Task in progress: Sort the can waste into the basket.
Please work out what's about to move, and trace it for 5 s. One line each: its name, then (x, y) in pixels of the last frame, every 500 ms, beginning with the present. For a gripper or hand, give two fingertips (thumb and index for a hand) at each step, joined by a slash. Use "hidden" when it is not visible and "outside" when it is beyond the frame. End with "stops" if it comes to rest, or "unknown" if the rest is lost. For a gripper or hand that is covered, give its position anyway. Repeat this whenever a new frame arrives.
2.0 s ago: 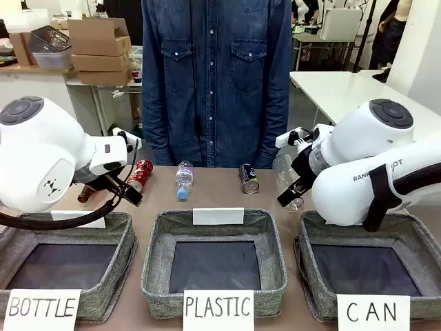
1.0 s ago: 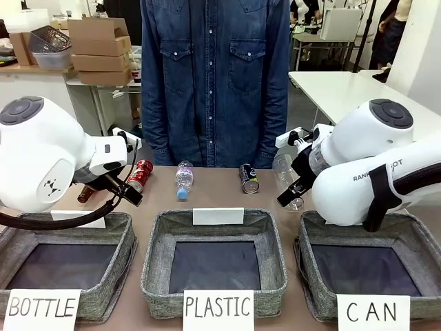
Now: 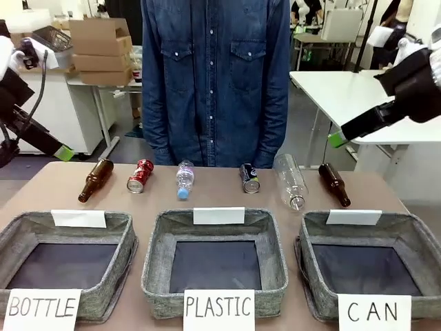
dark brown glass bottle: (333, 183) (333, 183) (333, 183) (328, 171) (318, 151) (227, 72) hidden hidden (106, 33) (78, 163) (57, 261)
hand on the left: outside outside outside outside outside outside (181, 158)/(175, 165) (189, 0)/(181, 0) (123, 12)/(105, 20) (95, 139)/(60, 155) (83, 233)/(38, 252)
hand on the right: outside outside outside outside outside (232, 66)/(232, 86) (207, 0)/(217, 0) (210, 0)/(217, 0) (250, 139)/(257, 141) (255, 166)/(260, 169) (253, 165)/(256, 169)
robot's left gripper: (64, 156)/(43, 135) (37, 145)/(31, 138) outside/(17, 126) outside/(25, 120) outside/(21, 120) stops
robot's right gripper: (358, 132)/(331, 139) (359, 141)/(351, 130) (406, 105)/(439, 61) (407, 105)/(440, 59) (408, 106)/outside (360, 116)/(373, 75) (423, 120)/outside (414, 122)/outside (400, 125)/(429, 83) (295, 137)/(281, 113) (269, 162)/(245, 151)

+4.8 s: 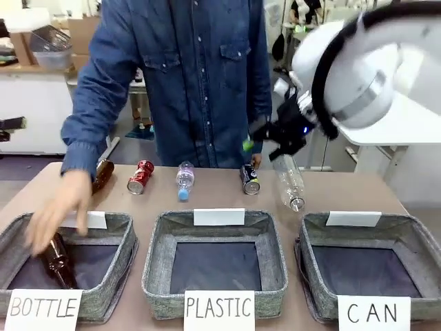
small plastic bottle with blue cap: (184, 179) (184, 179) (184, 179) (184, 179) (184, 179) (176, 93) hidden (210, 175) (199, 251) (195, 269) (194, 267)
black printed can: (249, 179) (249, 179) (249, 179) (249, 179) (249, 179) (247, 179) (249, 175) (304, 172) (317, 172) (342, 193) (375, 220)
hand on the left: (83, 233)/(38, 252) outside outside outside (195, 168)/(172, 181) (193, 93)/(172, 107) outside (215, 165)/(195, 194) (206, 232)/(191, 261) outside outside
hand on the right: (253, 165)/(256, 169) outside outside outside outside outside outside (254, 168)/(260, 172) (257, 168)/(262, 171) (251, 168)/(256, 172) (244, 168)/(249, 173)
robot's right gripper: (270, 154)/(246, 142) (269, 162)/(244, 152) (266, 166)/(240, 163) (257, 174)/(231, 175) (254, 180)/(235, 181) (251, 180)/(241, 181) (251, 180)/(240, 180) (303, 170)/(293, 167) (318, 178)/(308, 175) (369, 177)/(360, 171) (398, 225)/(387, 224)

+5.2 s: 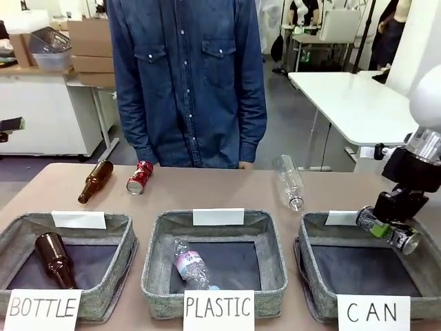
black printed can: (388, 230) (372, 261) (359, 285) stops
large clear plastic bottle: (289, 182) (289, 182) (289, 182) (276, 175) (256, 165) hidden (205, 222) (222, 262) (224, 259) stops
hand on the right: (240, 168)/(247, 174) (243, 168)/(248, 173) (244, 157)/(249, 165) (260, 150)/(289, 157) (238, 157)/(270, 164) outside (214, 188)/(231, 210) (223, 238)/(239, 258) (238, 159)/(237, 167) (243, 159)/(246, 164) outside
robot's left gripper: outside/(21, 120) outside/(21, 120) outside/(21, 120) outside/(21, 120) outside/(21, 120) outside/(21, 120) outside/(21, 120) outside/(28, 122) (107, 121)/(97, 133) (102, 116)/(93, 130) (126, 126)/(102, 134)
robot's right gripper: (387, 233)/(377, 234) (394, 225)/(377, 226) (398, 222)/(374, 223) (384, 174)/(378, 148) (378, 161)/(377, 129) (382, 164)/(379, 133) stops

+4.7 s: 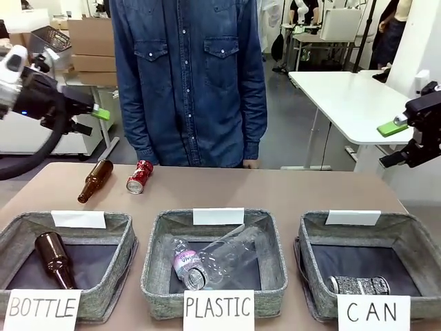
dark brown glass bottle: (55, 261) (55, 261) (55, 261) (55, 261) (55, 261) (55, 261) (55, 261) (54, 261) (50, 262) (45, 264) (40, 265)
amber brown glass bottle: (96, 179) (96, 179) (96, 179) (96, 180) (97, 176) hidden hidden (83, 247) (80, 251) (75, 256) (71, 261)
hand on the left: outside outside outside (145, 169)/(132, 172) (110, 179)/(85, 181) outside (148, 0)/(131, 0) (108, 195)/(81, 207) outside outside outside
robot's left gripper: (107, 117)/(93, 130) (132, 143)/(104, 148) (148, 156)/(121, 161) (126, 157)/(109, 163) (44, 170)/(52, 177) outside/(25, 173) outside/(19, 170) outside/(21, 172) outside/(5, 160) outside outside/(10, 117)

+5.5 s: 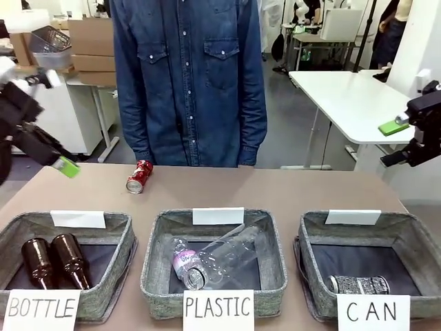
dented red can: (140, 177) (140, 177) (140, 177) (142, 176) (145, 175) (145, 174) (145, 174) (141, 174) (122, 171) (104, 169) (85, 166)
robot's left gripper: (77, 175)/(77, 163) (90, 159)/(78, 158) (153, 159)/(125, 165) (157, 172)/(130, 174) (155, 177)/(131, 176) (153, 176)/(137, 176) (154, 173)/(143, 173) (150, 174)/(140, 173) (136, 145)/(126, 146) (95, 159)/(89, 155) (95, 159)/(89, 155)

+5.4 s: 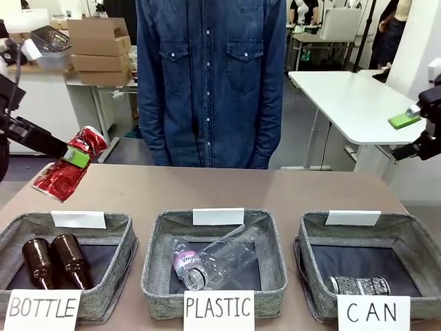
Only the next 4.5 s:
dented red can: (70, 164) (70, 164) (136, 154) (317, 195) (379, 218) (370, 226) (376, 257) (376, 253) stops
robot's left gripper: (95, 159)/(89, 155) (85, 162)/(79, 157) (149, 157)/(145, 148) (349, 206)/(344, 191) (387, 230)/(385, 214) (377, 222)/(371, 201) (375, 220)/(366, 189) (314, 178)/(302, 157) (160, 130)/(149, 133) (98, 117)/(102, 143)
robot's right gripper: (393, 157)/(392, 125) outside outside outside outside outside outside outside (324, 143)/(311, 119) (303, 104)/(302, 60)

